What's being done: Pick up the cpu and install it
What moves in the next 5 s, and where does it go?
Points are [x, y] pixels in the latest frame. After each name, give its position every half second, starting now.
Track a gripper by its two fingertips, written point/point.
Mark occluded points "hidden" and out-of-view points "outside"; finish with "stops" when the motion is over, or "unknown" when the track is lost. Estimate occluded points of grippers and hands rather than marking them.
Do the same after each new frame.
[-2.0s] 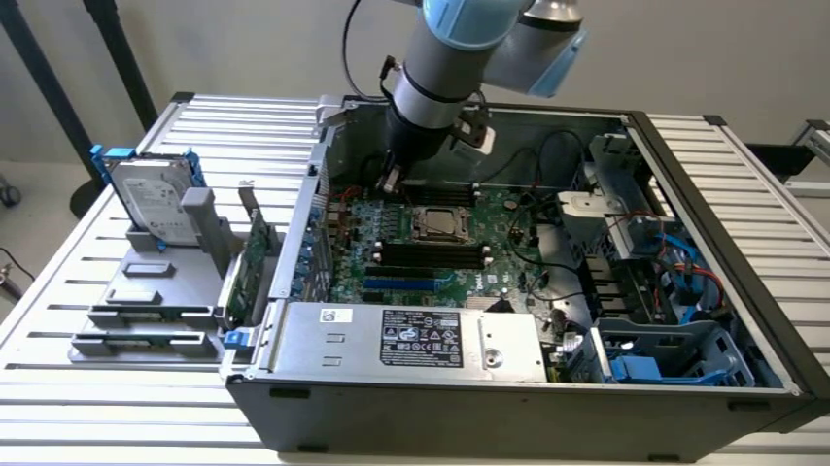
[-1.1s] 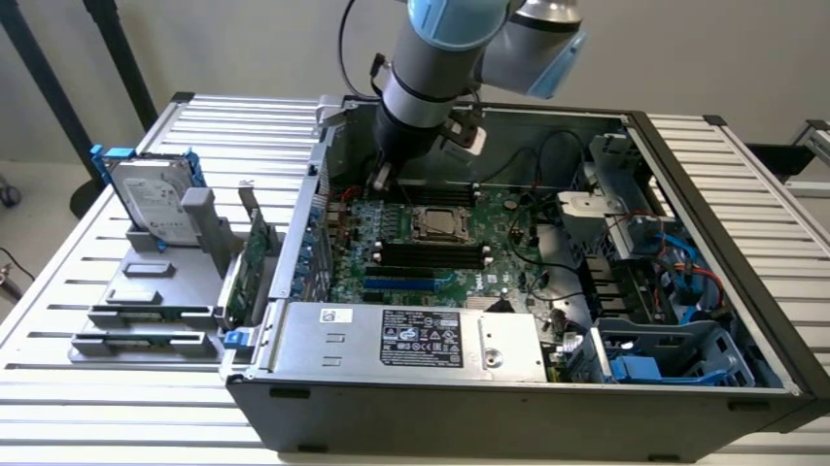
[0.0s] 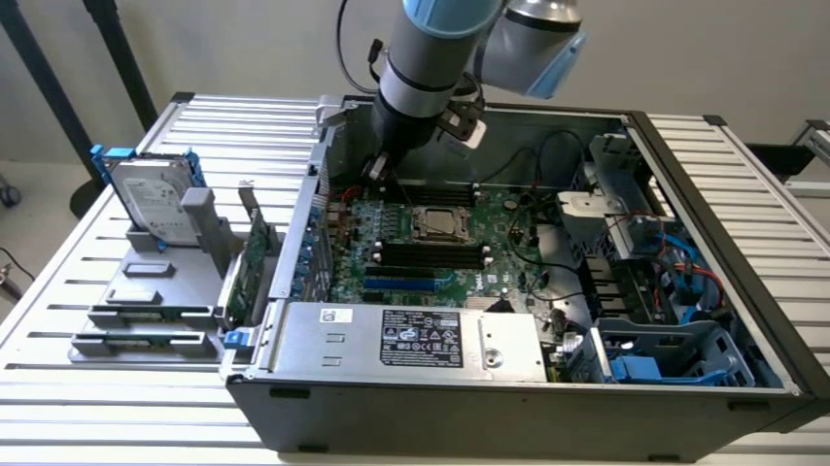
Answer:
thin metal CPU socket lever: [405, 193] [405, 193] [405, 193] [405, 192] [406, 192] [407, 192] [407, 192] [410, 191] [413, 190] [417, 191] [427, 193]
gripper: [383, 180]/[383, 180] [384, 178]/[384, 178] [380, 177]/[380, 176] [381, 175]/[381, 174] [383, 173]/[384, 173] [385, 173]/[386, 172] [388, 172]/[388, 172] [392, 172]/[392, 171] [399, 172]/[399, 171] [407, 172]/[407, 171] [414, 172]/[414, 172]

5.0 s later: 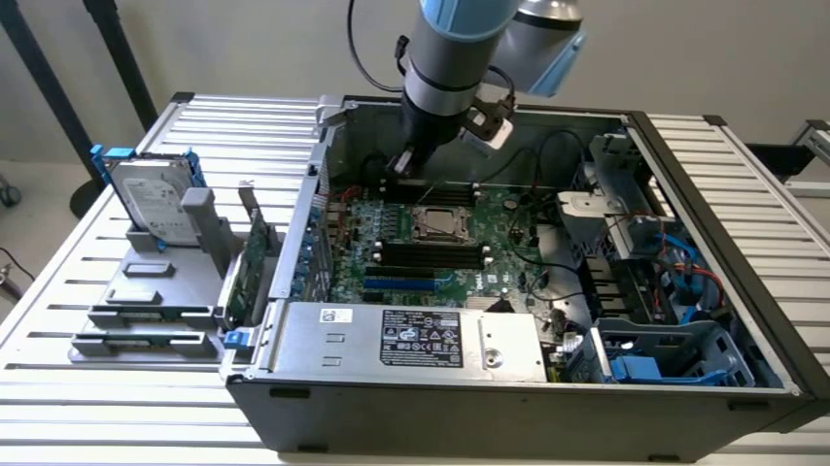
gripper: [414, 172]/[414, 172] [416, 173]/[416, 173] [416, 178]/[416, 178] [415, 183]/[415, 183] [414, 188]/[414, 187] [414, 192]/[414, 191] stops

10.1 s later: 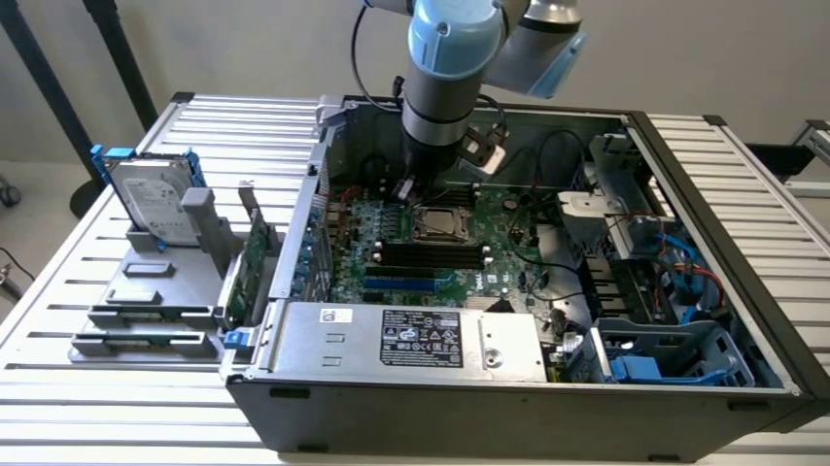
gripper: [419, 198]/[419, 198] [422, 198]/[422, 198] [425, 199]/[425, 198] [426, 199]/[426, 199] [427, 200]/[428, 200] [428, 200]/[428, 200] [428, 200]/[428, 200] [428, 200]/[428, 200] [430, 200]/[430, 200] stops

